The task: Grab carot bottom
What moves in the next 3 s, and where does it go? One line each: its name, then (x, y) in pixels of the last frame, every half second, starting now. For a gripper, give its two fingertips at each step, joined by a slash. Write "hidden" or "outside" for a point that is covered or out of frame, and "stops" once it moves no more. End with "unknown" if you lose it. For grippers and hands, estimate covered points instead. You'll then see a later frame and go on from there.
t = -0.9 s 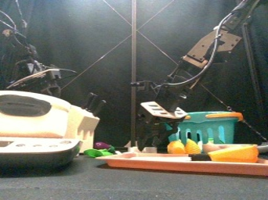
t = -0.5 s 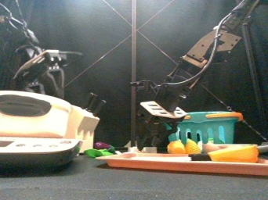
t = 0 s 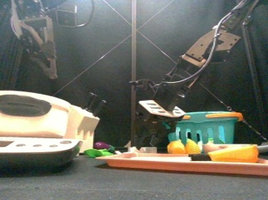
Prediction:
left gripper: (51, 60)/(54, 78) (23, 57)/(40, 80) (22, 80)/(37, 95) (21, 103)/(35, 111) (20, 118)/(33, 121) (20, 126)/(32, 127) (20, 126)/(32, 128)
right gripper: (138, 150)/(159, 150) (128, 151)/(152, 150) (128, 152)/(149, 150) (128, 152)/(147, 150) stops

